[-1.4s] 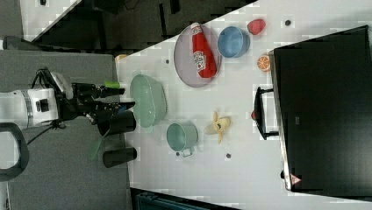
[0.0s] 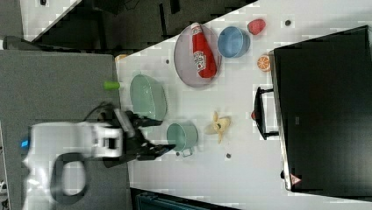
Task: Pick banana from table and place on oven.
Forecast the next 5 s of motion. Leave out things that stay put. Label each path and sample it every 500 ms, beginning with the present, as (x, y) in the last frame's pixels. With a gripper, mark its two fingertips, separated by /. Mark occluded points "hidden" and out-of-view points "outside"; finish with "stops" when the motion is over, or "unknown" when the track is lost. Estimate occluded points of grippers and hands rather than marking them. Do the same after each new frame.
yellow peeled plush banana: (219, 126) (218, 126) (217, 123) (216, 121) (215, 117) (183, 115) (152, 115) (203, 113) (253, 112) (300, 110) (315, 116)
black two-finger gripper: (162, 122)/(176, 146) (189, 116)/(203, 136) (198, 121)/(210, 136) (208, 126)/(218, 136) (208, 123)/(217, 129) (174, 123)/(185, 129) (142, 123)/(154, 130) (192, 122)/(204, 130) (243, 122)/(255, 130) (291, 123)/(302, 132) (301, 119)/(318, 132)

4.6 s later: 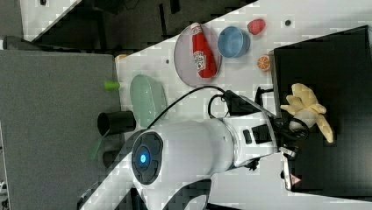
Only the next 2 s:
yellow peeled plush banana: (306, 110) (317, 117) (320, 118) stops
black two-finger gripper: (296, 124)/(307, 133) (301, 119)/(319, 132) (246, 114)/(266, 132) (166, 110)/(186, 131) (125, 108)/(145, 131)

